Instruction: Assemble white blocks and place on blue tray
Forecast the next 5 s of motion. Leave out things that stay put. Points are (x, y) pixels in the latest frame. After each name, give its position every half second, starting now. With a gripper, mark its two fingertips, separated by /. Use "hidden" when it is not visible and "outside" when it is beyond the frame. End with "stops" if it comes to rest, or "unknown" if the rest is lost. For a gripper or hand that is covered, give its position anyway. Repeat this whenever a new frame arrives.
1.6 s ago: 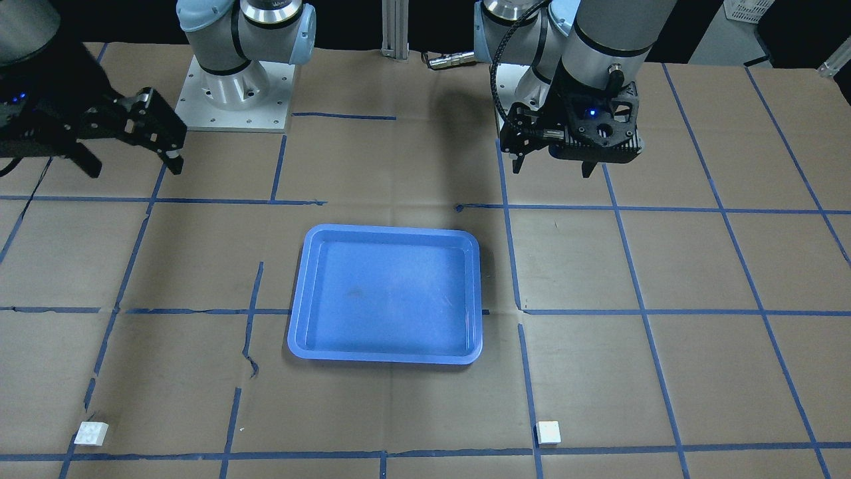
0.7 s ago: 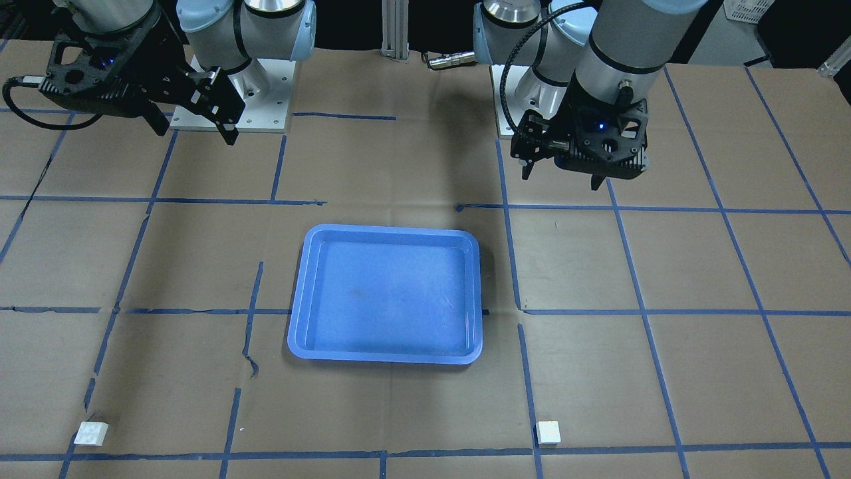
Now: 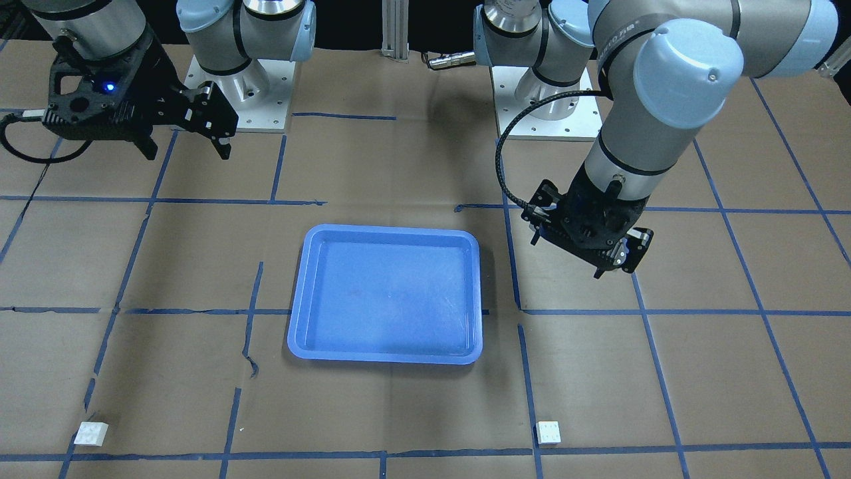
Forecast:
white block: (548, 432) (548, 432) (548, 432) (548, 432) (548, 432) (548, 432) (548, 432) (542, 427) (482, 367) (423, 308) (411, 296)
robot's left gripper: (589, 294)/(535, 260) (573, 362)/(537, 313) (561, 420)/(544, 364) (550, 450)/(544, 394) (552, 460)/(547, 404) (554, 461)/(548, 409) (552, 457)/(548, 424) (552, 441)/(549, 419) (488, 379)/(489, 358) (428, 320)/(430, 301) (403, 298)/(406, 281)
robot's right gripper: (214, 162)/(145, 171) (143, 184)/(75, 220) (84, 220)/(35, 276) (35, 284)/(2, 350) (24, 347)/outside (38, 378)/(7, 446) (64, 399)/(37, 462) (91, 404)/(68, 463) (98, 405)/(79, 458) (99, 412)/(85, 450) (95, 421)/(87, 444)

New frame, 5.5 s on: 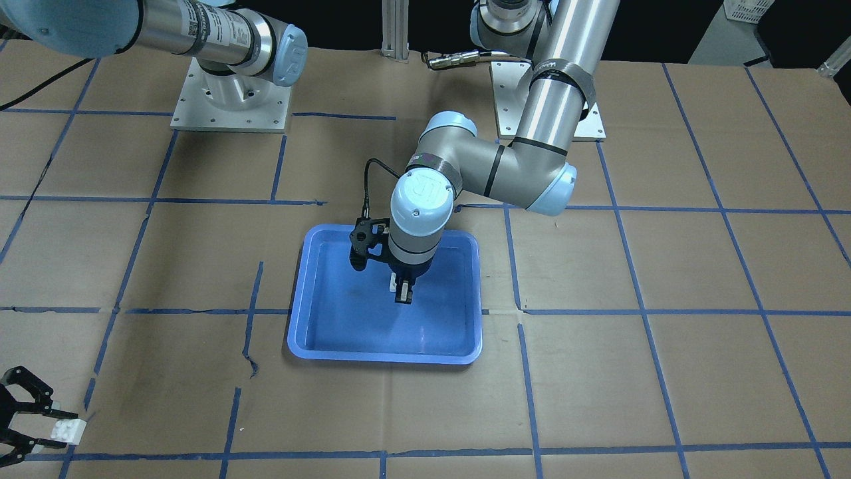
white block: (69, 431) (86, 394) (136, 362) (208, 333) (279, 304) (336, 288) (368, 277) (375, 277) stops
robot's left gripper: (400, 293)/(402, 276) (401, 300)/(405, 268) (441, 279)/(437, 234) (484, 235)/(460, 186) (532, 190)/(478, 156) (565, 166)/(500, 148) (580, 161)/(514, 146) stops
robot's right gripper: (75, 419)/(65, 444) (86, 383)/(77, 407) (144, 326)/(138, 349) (215, 303)/(213, 324) (286, 293)/(283, 312) (344, 281)/(340, 298) (373, 267)/(369, 283) (380, 269)/(377, 285) stops

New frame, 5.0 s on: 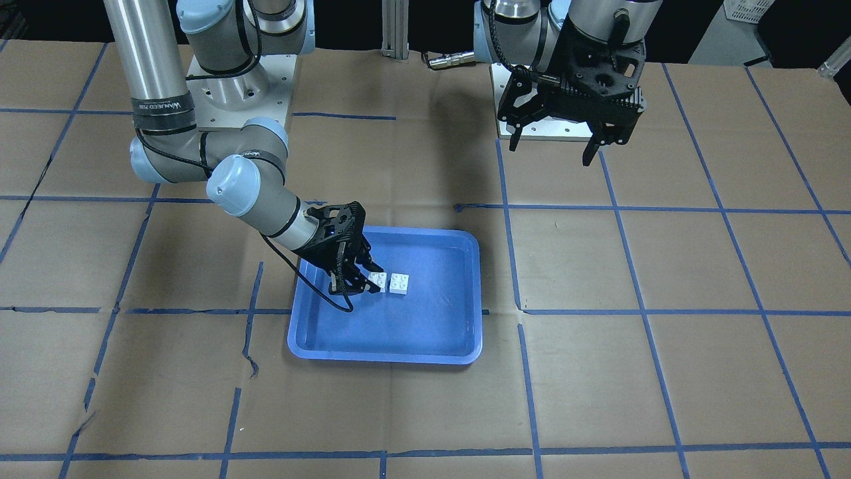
robot's left gripper: (580, 162)/(514, 148) (581, 162)/(515, 148) (583, 162)/(517, 149) (584, 163)/(517, 149) (584, 162)/(518, 149) (584, 163)/(518, 149) (585, 162)/(518, 148) (585, 162)/(519, 148) (586, 161)/(519, 147) (593, 161)/(526, 148) (598, 161)/(531, 149)
robot's right gripper: (381, 273)/(378, 289) (381, 272)/(378, 288) (382, 273)/(379, 289) (383, 273)/(380, 289) (386, 273)/(383, 289) (386, 273)/(383, 289) (387, 271)/(383, 290) (385, 259)/(376, 298) (383, 263)/(372, 304) (370, 274)/(354, 317) (337, 279)/(307, 323)

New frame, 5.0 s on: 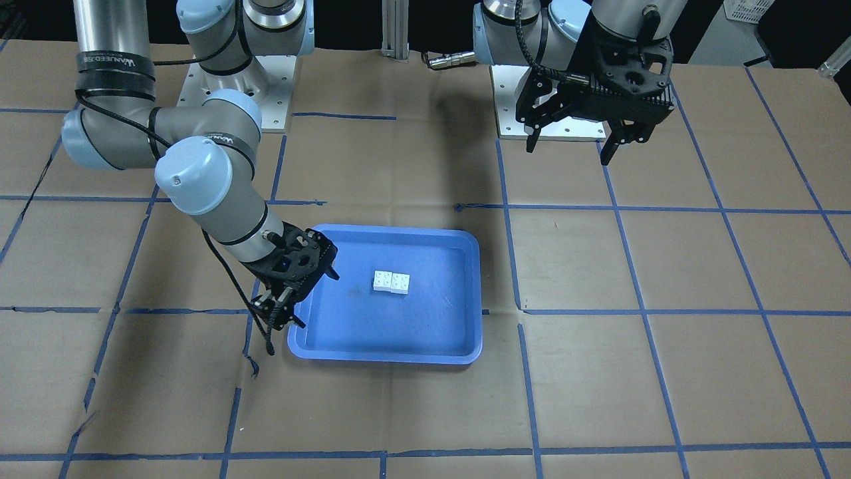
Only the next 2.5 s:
robot's left gripper: (598, 161)/(531, 149) (601, 161)/(533, 149) (602, 161)/(534, 149) (603, 161)/(535, 150) (605, 162)/(538, 151) (617, 162)/(548, 154)
robot's right gripper: (336, 279)/(305, 323) (289, 279)/(239, 309) (256, 252)/(196, 256) (242, 194)/(178, 187) (236, 166)/(172, 158) (236, 168)/(172, 160)

